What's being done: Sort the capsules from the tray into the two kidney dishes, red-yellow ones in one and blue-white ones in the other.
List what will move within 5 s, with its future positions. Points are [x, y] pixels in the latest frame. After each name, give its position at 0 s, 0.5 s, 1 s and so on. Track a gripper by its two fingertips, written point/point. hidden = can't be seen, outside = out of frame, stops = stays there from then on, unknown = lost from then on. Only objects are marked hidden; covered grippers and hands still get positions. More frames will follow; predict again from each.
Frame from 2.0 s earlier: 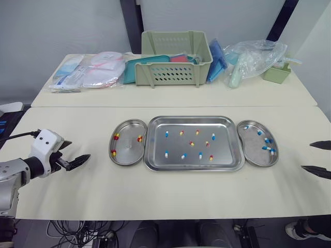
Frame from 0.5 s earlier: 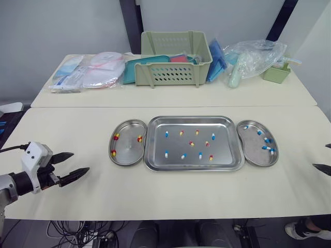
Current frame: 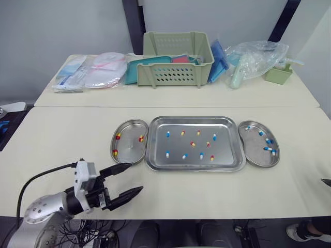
blue-white capsule: [168, 154] [168, 154] [171, 154] [169, 154] [168, 153] [167, 153] [164, 154] [180, 143] [239, 145] [260, 149] [257, 154]
left gripper: [132, 164]/[143, 187] [144, 165]/[156, 190] [143, 166]/[156, 191] [144, 166]/[157, 191] [145, 166]/[158, 191] [146, 167]/[159, 192] [146, 166]/[159, 190] [151, 164]/[161, 191] [158, 166]/[168, 196] [140, 165]/[152, 191] [105, 162]/[121, 180]
right gripper: [330, 157]/[320, 179] [276, 171]/[268, 197] [197, 145]/[189, 171] [173, 146]/[169, 159] [167, 147]/[163, 159] [165, 148]/[163, 157] [164, 151]/[162, 156] [179, 139]/[178, 145] [239, 142]/[236, 146] [275, 148]/[268, 153] [293, 155]/[281, 165]

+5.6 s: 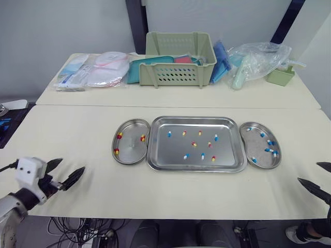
left gripper: [63, 159]/[85, 167] [89, 161]/[110, 172] [114, 164]/[135, 176] [132, 164]/[152, 178] [139, 160]/[158, 174] [140, 158]/[159, 173] [142, 155]/[161, 170] [142, 155]/[161, 170] [142, 156]/[162, 172] [142, 157]/[160, 174] [147, 160]/[160, 182]
right gripper: [316, 163]/[297, 178] [319, 165]/[300, 181] [321, 167]/[303, 183] [297, 162]/[281, 179] [234, 146]/[221, 167] [189, 135]/[177, 147] [170, 130]/[161, 136] [168, 130]/[163, 135] [167, 130]/[164, 133] [177, 127]/[174, 129] [232, 125]/[229, 128]

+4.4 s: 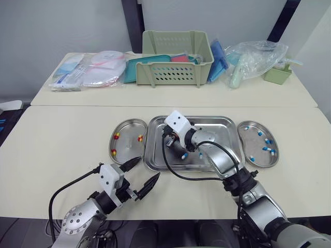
left gripper: [141, 157]/[160, 173] [146, 159]/[160, 180] [151, 160]/[162, 186] [152, 158]/[163, 185] [145, 155]/[157, 179] [140, 158]/[151, 182] [134, 161]/[146, 185] [129, 164]/[141, 188] [137, 161]/[148, 184] [143, 159]/[153, 183] [147, 159]/[157, 183]
right gripper: [166, 127]/[163, 130] [221, 126]/[218, 129] [263, 138]/[261, 141] [276, 143]/[270, 148] [290, 141]/[273, 153] [302, 150]/[286, 164] [315, 159]/[300, 176] [327, 168]/[314, 188] [329, 174]/[317, 195] [270, 152]/[263, 178] [212, 147]/[211, 163]

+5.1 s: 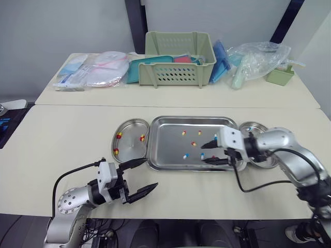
blue-white capsule: [186, 156] [185, 156] [184, 156] [200, 151] [227, 144] [262, 149] [260, 149] stops
left gripper: [148, 159]/[158, 183] [149, 159]/[160, 183] [149, 159]/[160, 182] [152, 160]/[162, 185] [158, 162]/[167, 190] [159, 159]/[168, 188] [153, 151]/[165, 176] [80, 149]/[101, 159] [61, 166]/[84, 174] [84, 154]/[106, 164] [138, 127]/[157, 139]
right gripper: [201, 147]/[202, 161] [184, 149]/[186, 160] [182, 152]/[184, 159] [199, 149]/[200, 153] [227, 142]/[226, 146] [264, 148]/[261, 150] [277, 136]/[259, 151] [294, 154]/[278, 172] [287, 164]/[271, 182] [258, 165]/[244, 184] [246, 166]/[232, 185]

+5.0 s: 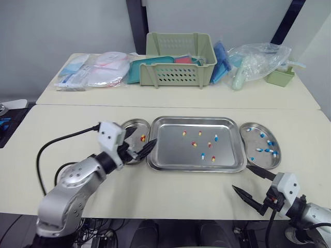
red-yellow capsule: [184, 133] [185, 134] [185, 134] hidden hidden hidden hidden [128, 139] stops
left gripper: [138, 127]/[157, 139] [164, 123]/[179, 131] [178, 126]/[190, 131] [183, 129]/[190, 132] [167, 124]/[171, 127] [144, 122]/[152, 126] [127, 124]/[140, 130] [110, 121]/[129, 132] [76, 146]/[96, 155] [63, 163]/[83, 171] [67, 165]/[86, 176]
right gripper: [246, 166]/[232, 185] [240, 166]/[225, 183] [239, 166]/[223, 183] [240, 166]/[223, 182] [237, 164]/[222, 184] [231, 161]/[219, 183] [225, 156]/[216, 180] [223, 153]/[215, 177] [276, 152]/[263, 172] [305, 157]/[288, 173] [309, 160]/[292, 176]

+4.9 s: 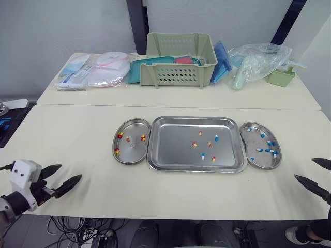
red-yellow capsule: [194, 144] [194, 144] [194, 144] [194, 144] [194, 144] [194, 144] [194, 144] hidden hidden [117, 133] [116, 139]
left gripper: [62, 165]/[82, 175] [79, 168]/[97, 181] [100, 165]/[115, 181] [141, 148]/[153, 168] [170, 141]/[184, 151] [185, 139]/[200, 145] [191, 141]/[200, 145] [180, 137]/[184, 141] [146, 131]/[154, 135] [119, 128]/[133, 134] [115, 126]/[135, 135]
right gripper: [311, 159]/[294, 175] [282, 163]/[267, 183] [245, 166]/[233, 188] [236, 168]/[224, 189] [236, 170]/[222, 189] [235, 171]/[220, 188] [234, 169]/[219, 186] [232, 165]/[217, 185] [225, 160]/[214, 183] [220, 154]/[211, 178] [219, 154]/[210, 177]

